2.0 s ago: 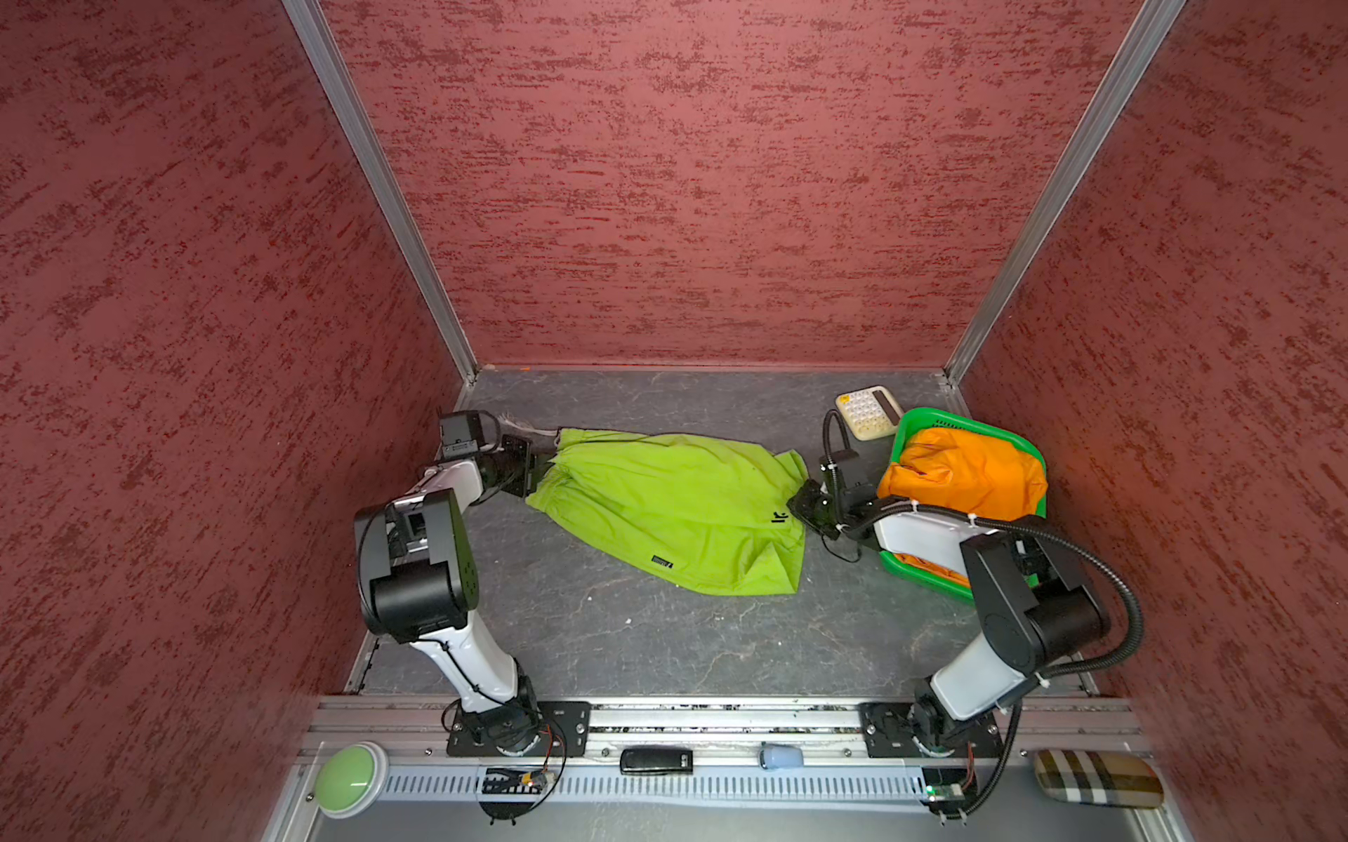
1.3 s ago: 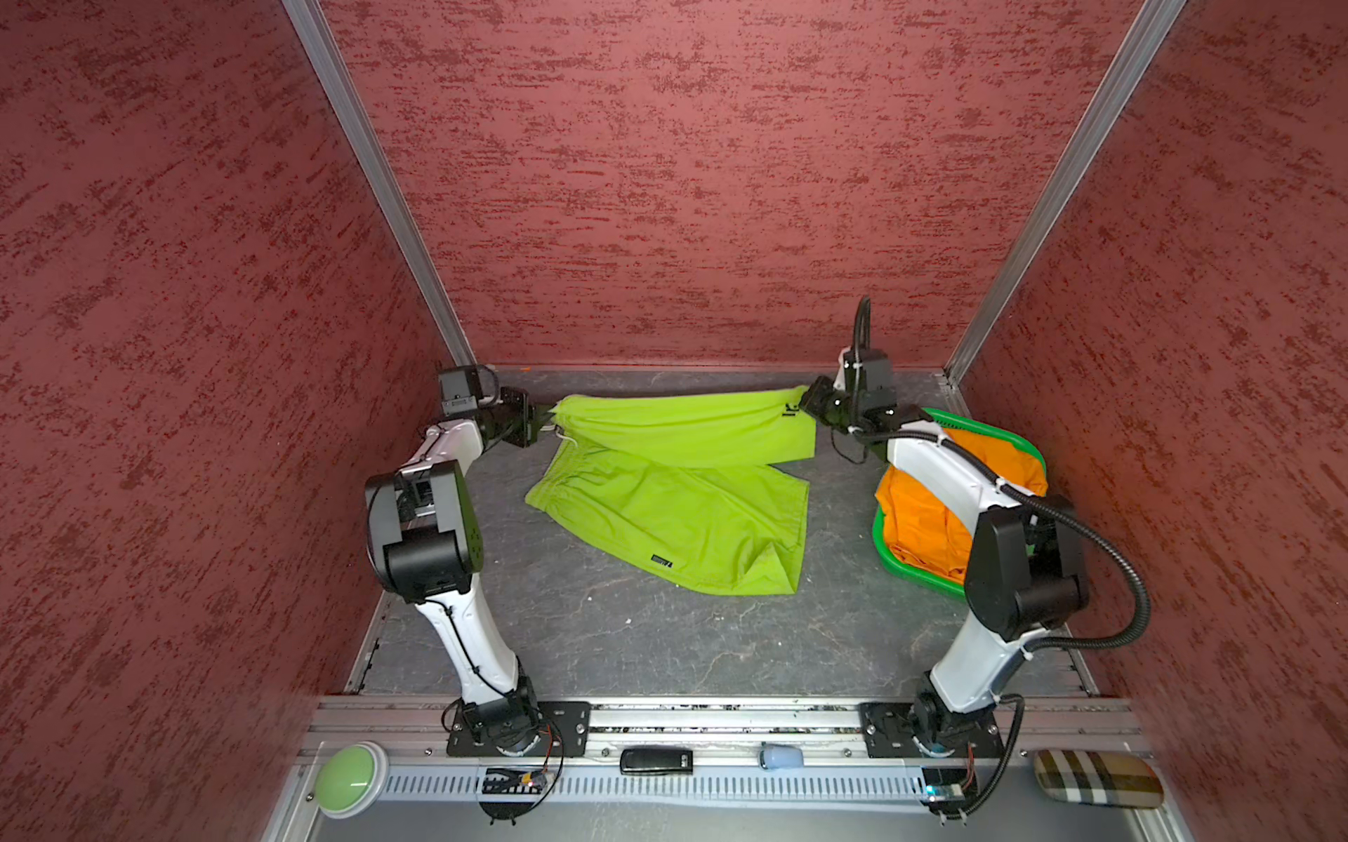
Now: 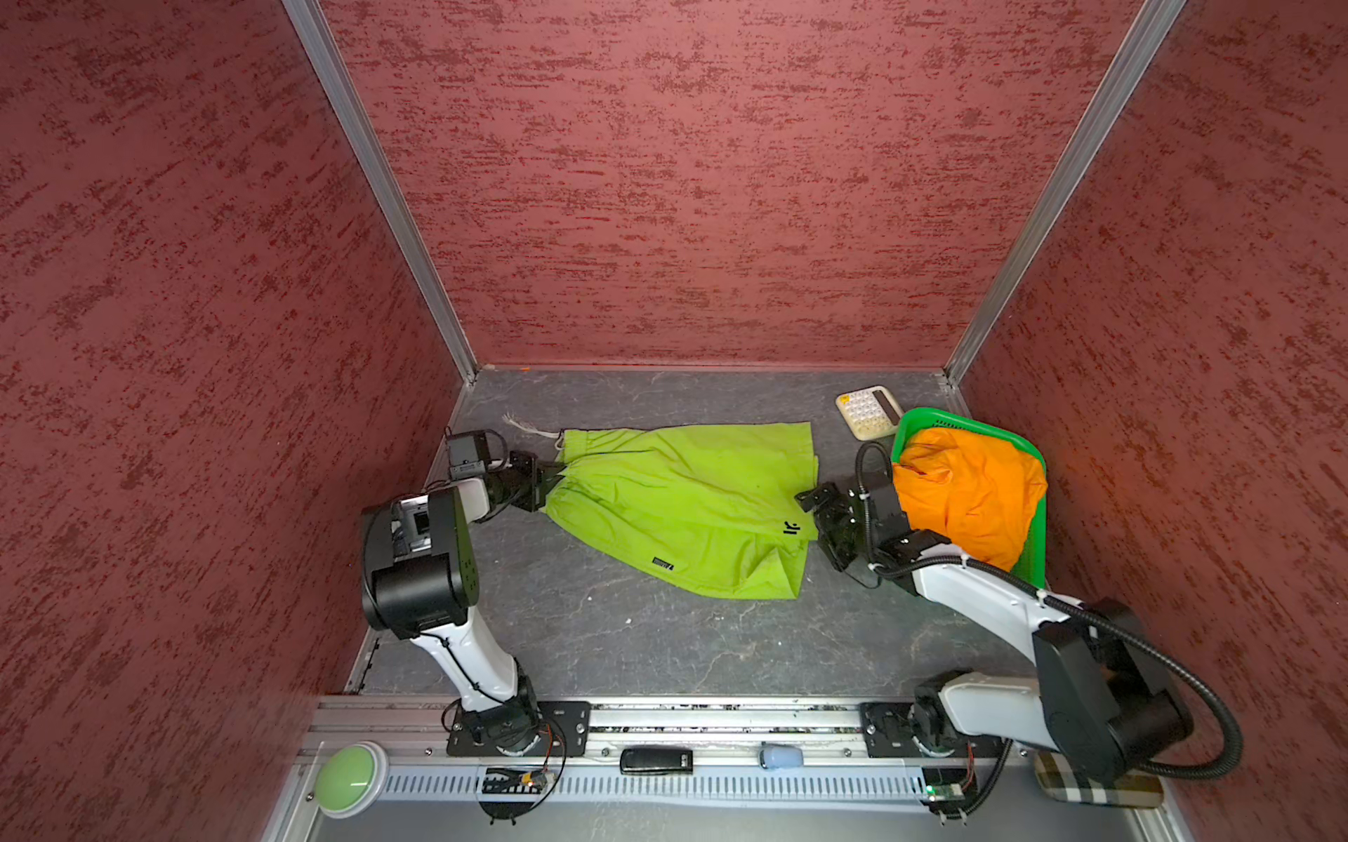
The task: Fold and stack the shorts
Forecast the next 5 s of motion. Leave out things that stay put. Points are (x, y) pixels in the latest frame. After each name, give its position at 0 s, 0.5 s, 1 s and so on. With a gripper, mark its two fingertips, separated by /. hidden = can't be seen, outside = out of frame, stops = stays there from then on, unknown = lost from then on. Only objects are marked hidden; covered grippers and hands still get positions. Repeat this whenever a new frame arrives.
robot's left gripper: (565, 472)/(565, 468) (565, 469)/(566, 466) (565, 465)/(565, 462) (559, 458)/(559, 455) stops
robot's right gripper: (798, 496)/(818, 538) (800, 487)/(811, 521) (799, 490)/(807, 513) (797, 456)/(822, 470) (769, 501)/(793, 487) (773, 511)/(800, 490) (777, 509)/(785, 504) (775, 514)/(793, 507) (781, 509)/(800, 506) (790, 507)/(799, 506) (793, 510)/(798, 509)

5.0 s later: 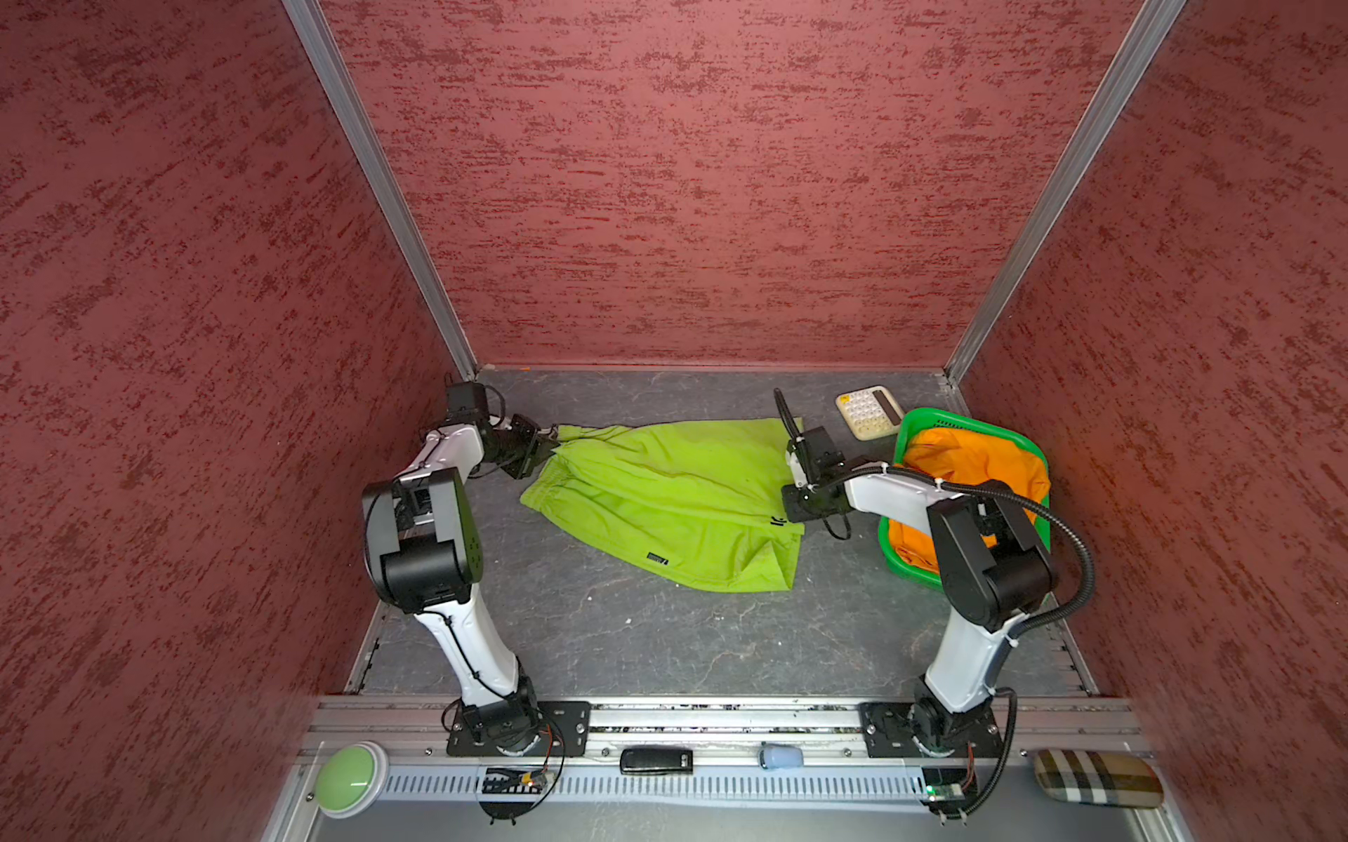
lime green shorts: (680, 499) (684, 499) (681, 484) (677, 428) (687, 438) (696, 463) (699, 463) (701, 462) (700, 455) (695, 415) (684, 353)
robot's left gripper: (557, 449)/(559, 446) (559, 449)/(561, 446) (550, 428)/(551, 425) (529, 354)/(530, 351) (557, 461)/(558, 458) (565, 458)/(566, 455) (566, 458)/(567, 455) (569, 458)/(570, 455) (554, 450)/(555, 447) (535, 365)/(535, 362) (500, 241)/(500, 237)
robot's right gripper: (792, 510)/(799, 508) (800, 508)/(801, 507) (797, 448)/(799, 447) (816, 373)/(818, 373) (806, 495)/(811, 495) (800, 508)/(817, 511) (803, 515)/(815, 517) (804, 525)/(805, 526) (809, 471)/(809, 471) (844, 364)/(845, 364) (961, 227)/(962, 227)

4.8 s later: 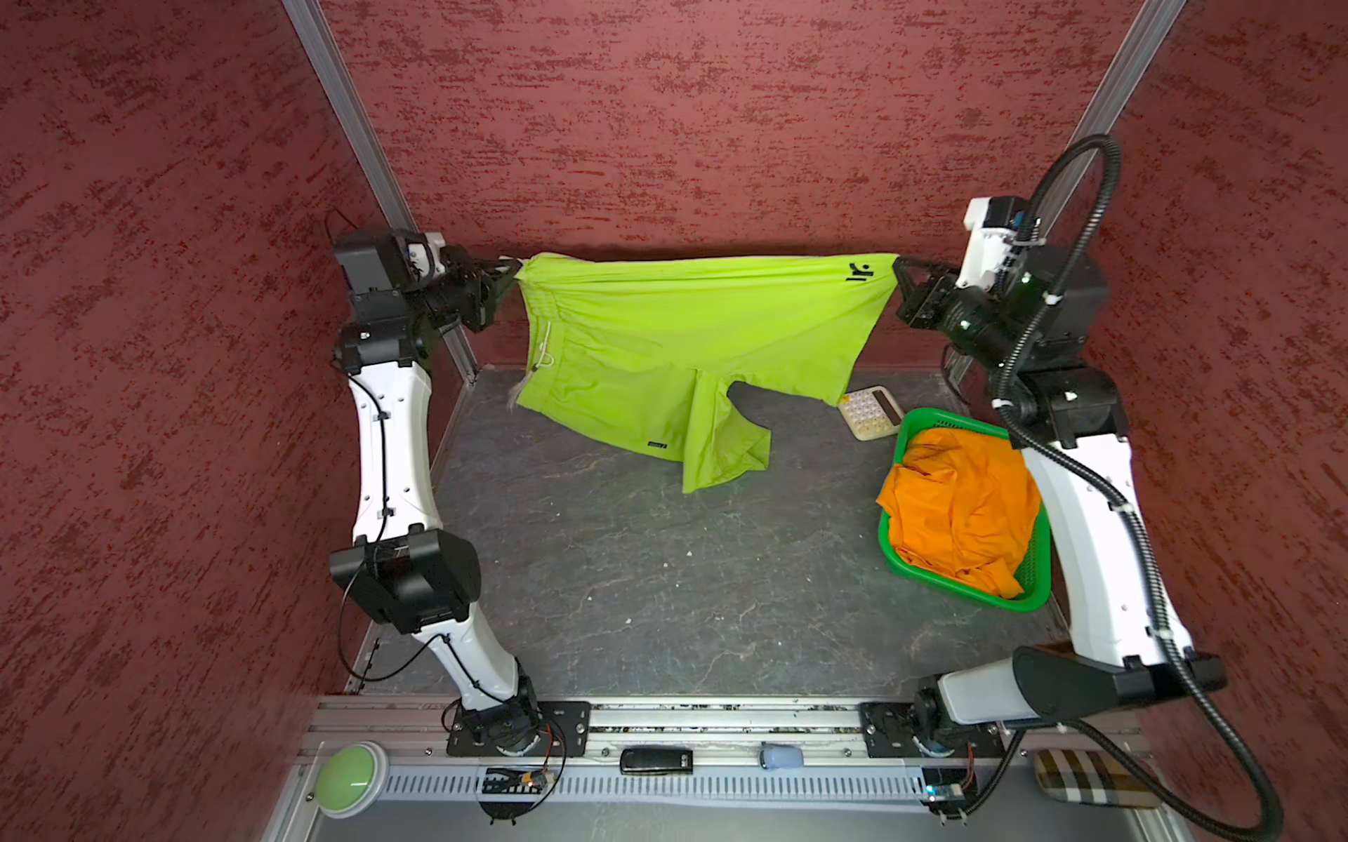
lime green shorts: (691, 352) (670, 356) (597, 473) (568, 518) (569, 514) (569, 514) (567, 512) (627, 370) (652, 391) (663, 462) (666, 349)
robot's left gripper: (514, 267)/(514, 263) (456, 178)/(456, 174) (517, 411)/(517, 408) (527, 377)/(527, 374) (524, 381)/(525, 378) (523, 381)/(524, 378) (523, 380)/(523, 377) (505, 263)/(506, 259) (469, 159)/(469, 155) (540, 360)/(540, 356) (529, 265)/(530, 261)
robot's right gripper: (907, 259)/(908, 259) (1021, 152)/(1022, 152) (858, 361)/(859, 361) (754, 407)/(773, 408) (701, 521)/(727, 517) (684, 536)/(703, 532) (694, 523)/(695, 523) (813, 299)/(815, 299) (997, 171)/(999, 171) (810, 325)/(811, 325) (844, 274)/(845, 274)

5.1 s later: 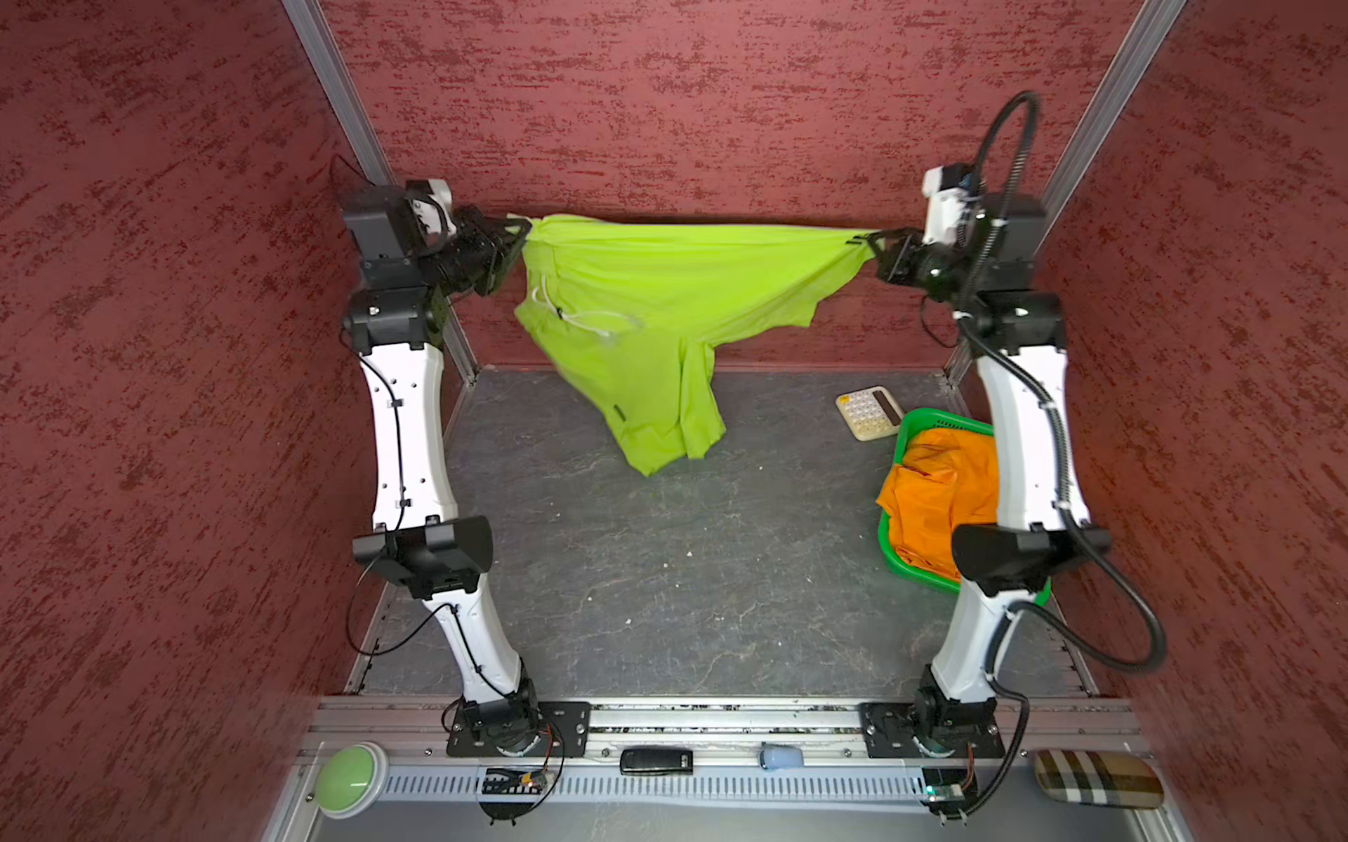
lime green shorts: (666, 318) (716, 257) (680, 457) (666, 453) (677, 375) (702, 291) (701, 318) (660, 463) (657, 460) (667, 465) (672, 464)
robot's left gripper: (521, 226)/(522, 222) (424, 148)/(424, 145) (537, 377)/(538, 373) (534, 368)/(535, 365) (524, 310)/(525, 307) (499, 226)/(501, 223) (443, 186)/(444, 184) (537, 405)/(538, 402) (532, 379)/(534, 376) (525, 409)/(526, 406) (502, 457)/(503, 454)
robot's right gripper: (884, 233)/(886, 233) (1039, 139)/(1040, 139) (803, 335)/(804, 335) (804, 328)/(805, 328) (840, 272)/(841, 272) (941, 195)/(942, 195) (1020, 133)/(1021, 133) (799, 356)/(800, 356) (806, 336)/(807, 336) (803, 376)/(804, 376) (754, 522)/(755, 522)

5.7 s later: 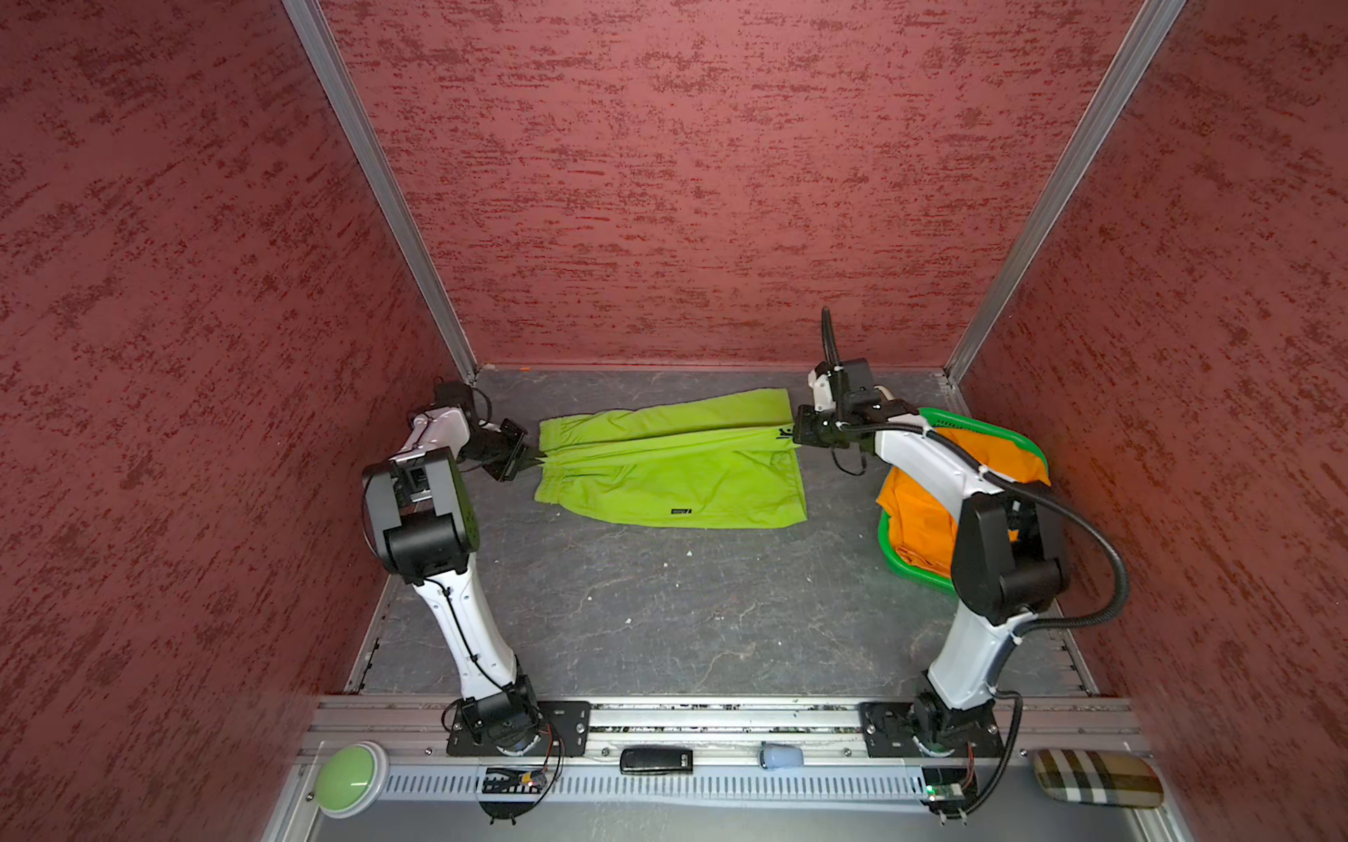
lime green shorts: (680, 463) (685, 490) (687, 488) (691, 488) (691, 487) (693, 492) (696, 501) (695, 501) stops
robot's left gripper: (540, 459)/(541, 456) (542, 493)/(544, 490) (533, 500)/(542, 480) (567, 497)/(572, 469) (568, 495)/(569, 485) (564, 474)/(565, 471) (572, 527)/(572, 524) (541, 487)/(560, 443) (624, 524)/(653, 486) (598, 538)/(621, 496) (562, 452)/(591, 418)
robot's right gripper: (800, 429)/(801, 429) (810, 527)/(811, 528) (809, 525)/(810, 525) (813, 522)/(814, 522) (814, 517)/(815, 517) (825, 478)/(826, 479) (825, 544)/(826, 544) (800, 495)/(846, 504) (749, 537)/(788, 551) (753, 542)/(791, 555) (742, 420)/(777, 436)

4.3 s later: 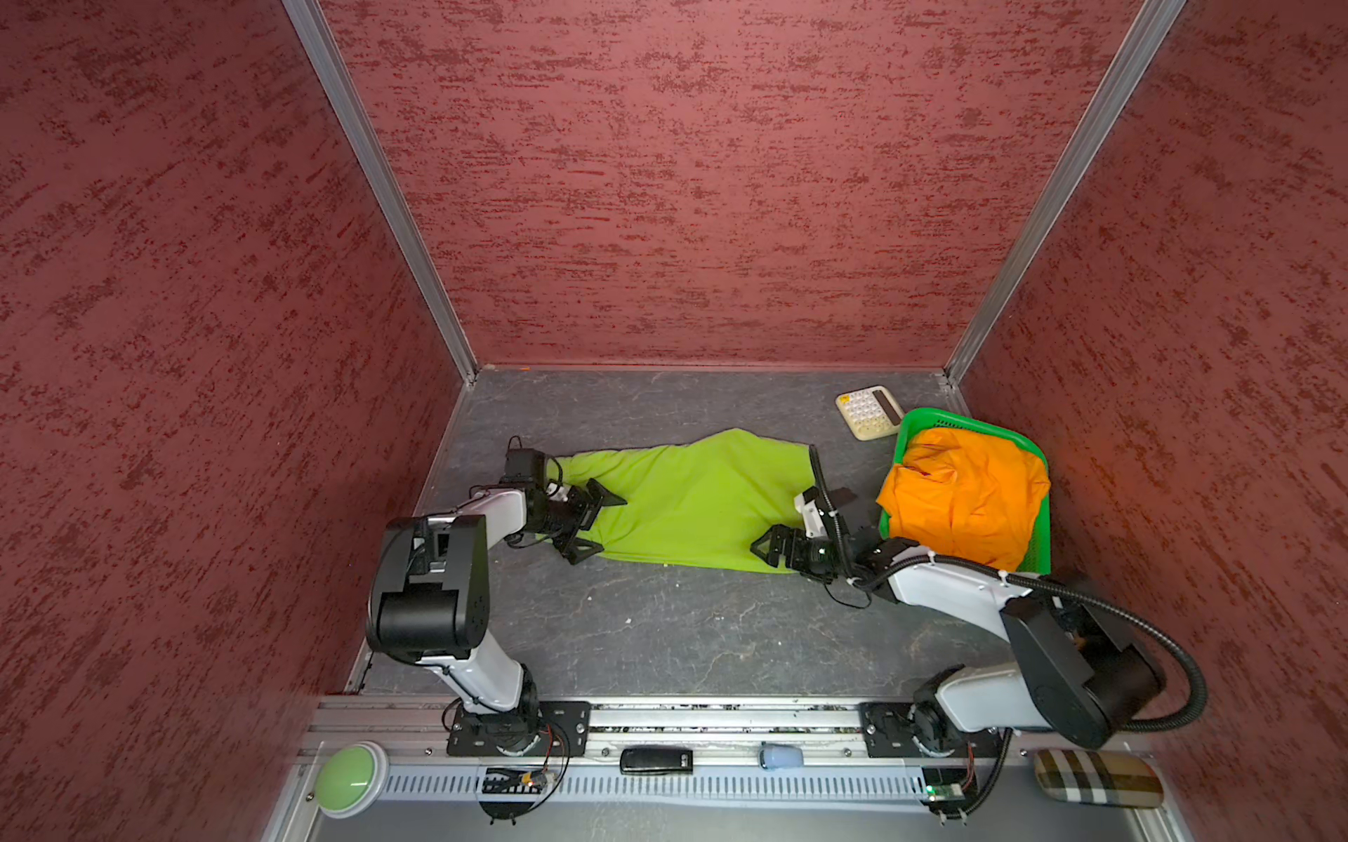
lime green shorts: (693, 501) (687, 495) (687, 495) (676, 493) (670, 493) (670, 493) (674, 487) (670, 486) (673, 483) (693, 487) (711, 490)
robot's left gripper: (602, 547)/(624, 504) (559, 457)/(592, 425) (592, 476)/(619, 441) (570, 474)/(592, 437) (496, 468)/(539, 440) (522, 504)/(554, 486) (541, 489)/(544, 489) (533, 471)/(536, 470) (556, 426)/(560, 426) (623, 435)/(626, 437) (673, 436)/(676, 437)
robot's right gripper: (753, 548)/(790, 562) (761, 453)/(799, 468) (726, 444)/(758, 460) (755, 437)/(785, 453) (754, 458)/(789, 470) (760, 500)/(796, 511) (760, 497)/(796, 509) (762, 486)/(800, 497) (745, 485)/(785, 493) (734, 482)/(774, 490) (729, 481)/(768, 489)

